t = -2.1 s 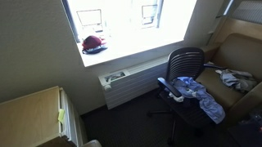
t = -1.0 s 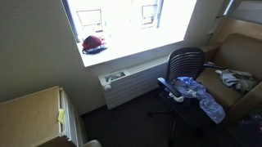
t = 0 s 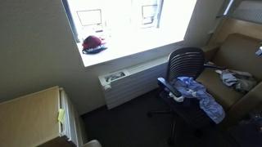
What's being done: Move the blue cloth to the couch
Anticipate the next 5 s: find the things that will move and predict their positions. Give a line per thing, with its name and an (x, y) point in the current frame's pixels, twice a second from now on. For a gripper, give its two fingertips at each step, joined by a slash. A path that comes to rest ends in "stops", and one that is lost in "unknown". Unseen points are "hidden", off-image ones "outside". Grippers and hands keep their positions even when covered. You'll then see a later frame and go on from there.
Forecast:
robot gripper: (257, 54)/(260, 59) (237, 63)/(248, 67) (224, 72)/(238, 76) (225, 77)/(240, 82) (217, 86)/(232, 92) (213, 88)/(227, 93) (203, 95)/(216, 102) (199, 94)/(212, 102) (192, 91)/(203, 99) (192, 92)/(202, 101) (195, 95)/(202, 101)

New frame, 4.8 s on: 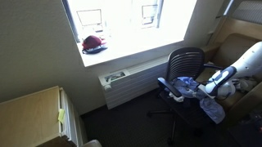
blue cloth: (201, 97) (201, 97) (200, 97) (193, 86) (200, 69) (210, 55) (220, 47) (242, 46) (247, 49) (254, 57) (253, 65)
robot gripper: (194, 94)/(203, 102) (197, 97)/(200, 99) (196, 93)/(198, 95) (198, 72)/(200, 74) (208, 48)/(210, 50) (222, 29)/(224, 31) (238, 19)/(239, 21) outside outside outside outside

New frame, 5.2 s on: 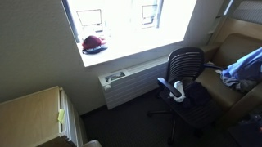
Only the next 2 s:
blue cloth: (247, 67) (252, 70) (251, 68) (252, 69) (253, 80)

